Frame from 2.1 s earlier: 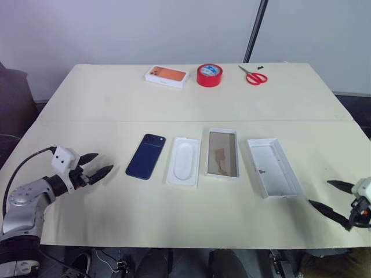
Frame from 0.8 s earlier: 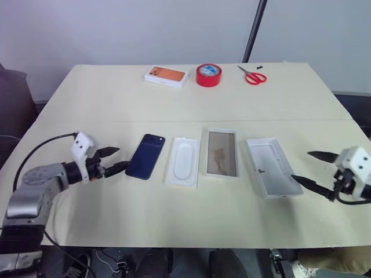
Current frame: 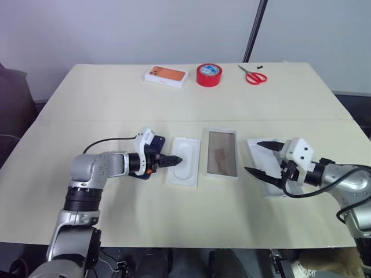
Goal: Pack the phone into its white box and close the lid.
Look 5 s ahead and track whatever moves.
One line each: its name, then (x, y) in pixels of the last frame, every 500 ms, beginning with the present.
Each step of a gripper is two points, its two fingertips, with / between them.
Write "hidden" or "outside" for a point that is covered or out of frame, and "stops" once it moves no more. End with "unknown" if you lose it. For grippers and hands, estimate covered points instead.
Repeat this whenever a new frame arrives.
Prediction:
white insert tray: (184, 162) (181, 156) (179, 147) (180, 130) (185, 130) (194, 143) (202, 151) (201, 153) stops
white box base with brown interior: (223, 153) (223, 153) (221, 153) (210, 153) (202, 153) (202, 154) (202, 154) (201, 154) stops
left gripper: (183, 159)/(180, 161) (177, 155)/(174, 157) (171, 148)/(169, 150) (172, 132)/(170, 135) (176, 133)/(174, 135) (185, 143)/(182, 145) (182, 143)/(184, 147) (150, 130)/(163, 140) (149, 132)/(162, 141) (149, 132)/(160, 140) (152, 138)/(149, 141)
right gripper: (256, 143)/(244, 167) (240, 150)/(229, 175) (220, 159)/(212, 182) (202, 170)/(199, 179) (197, 171)/(194, 182) (221, 157)/(214, 179) (229, 143)/(220, 157) (201, 138)/(199, 140) (196, 154)/(195, 156) (203, 158)/(202, 161) (193, 145)/(191, 146)

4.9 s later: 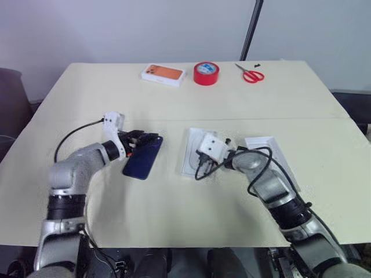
dark blue phone: (143, 156) (139, 158) (140, 158) (144, 159) (148, 160) (144, 150) (144, 148) (146, 147) (152, 141) (160, 145) (172, 152)
white insert tray: (199, 152) (196, 153) (196, 153) (196, 155) (195, 155) (195, 154) (195, 154) (196, 154) (191, 154) (182, 159) (183, 160)
white box base with brown interior: (199, 153) (196, 154) (196, 155) (196, 156) (195, 156) (195, 155) (195, 155) (196, 155) (191, 155) (182, 161) (183, 161)
left gripper: (159, 135)/(156, 138) (138, 147)/(134, 149) (142, 153)/(138, 155) (151, 157)/(146, 160) (152, 162)/(148, 164) (150, 152)/(147, 155) (151, 149)/(148, 152) (154, 149)/(151, 152) (160, 143)/(157, 146) (166, 147)/(163, 150) (177, 155)/(173, 158)
right gripper: (197, 150)/(195, 152) (173, 141)/(171, 143) (154, 153)/(153, 156) (155, 156)/(154, 159) (158, 158)/(156, 162) (173, 154)/(168, 167) (187, 168)/(185, 187) (189, 169)/(186, 184) (185, 176)/(183, 178) (178, 179)/(177, 184) (194, 156)/(192, 175)

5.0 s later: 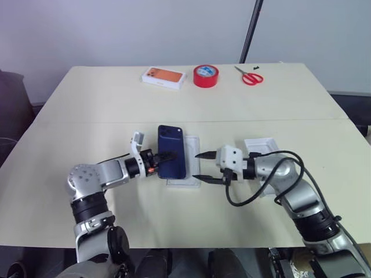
dark blue phone: (172, 152) (181, 160) (185, 158) (184, 159) (183, 161) (190, 162) (227, 167) stops
white insert tray: (183, 160) (182, 160) (183, 160) (183, 161) (183, 161) (190, 162) (227, 167) stops
white box base with brown interior: (183, 161) (182, 162) (183, 162) (183, 162) (183, 162) (190, 163) (227, 167) stops
white box lid with blue phone picture: (272, 167) (270, 166) (272, 167) (270, 166) (271, 167) (272, 167) (285, 169) (284, 169) (284, 169) (284, 169) (282, 161)
left gripper: (177, 155)/(173, 158) (189, 156)/(185, 160) (183, 149)/(177, 154) (176, 148)/(170, 152) (152, 135)/(150, 138) (176, 158)/(173, 160) (212, 158)/(209, 160) (204, 158)/(202, 159) (202, 158)/(199, 160) (178, 142)/(185, 151) (174, 142)/(182, 157)
right gripper: (194, 156)/(192, 175) (199, 151)/(195, 170) (197, 152)/(195, 171) (198, 151)/(196, 165) (200, 152)/(200, 155) (206, 158)/(206, 160) (244, 165)/(243, 167) (242, 154)/(241, 156) (242, 146)/(241, 148) (254, 153)/(246, 155) (261, 153)/(251, 155)

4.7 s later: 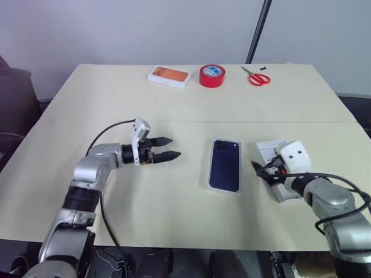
white box lid with blue phone picture: (286, 171) (279, 155) (271, 139) (253, 128) (205, 141) (191, 157) (201, 152) (214, 158) (219, 163) (222, 164) (223, 165)
left gripper: (173, 140)/(181, 153) (174, 144)/(182, 159) (176, 148)/(182, 165) (177, 149)/(182, 169) (176, 144)/(184, 163) (178, 147)/(183, 163) (187, 160)/(188, 162) (204, 164)/(205, 166) (202, 161)/(204, 162) (203, 162)/(204, 164) (206, 156)/(207, 158)
right gripper: (262, 158)/(250, 160) (260, 150)/(251, 152) (257, 142)/(251, 143) (245, 138)/(241, 139) (201, 155)/(199, 152) (190, 166)/(187, 163) (198, 151)/(196, 148) (217, 157)/(214, 154) (237, 163)/(235, 162) (245, 160)/(243, 162) (246, 161)/(245, 163)

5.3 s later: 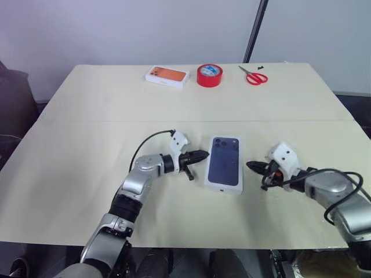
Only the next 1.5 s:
left gripper: (208, 152)/(209, 154) (194, 142)/(199, 148) (175, 136)/(185, 148) (154, 140)/(167, 155)
right gripper: (247, 162)/(246, 164) (250, 148)/(244, 155) (249, 145)/(237, 158) (250, 145)/(232, 162)

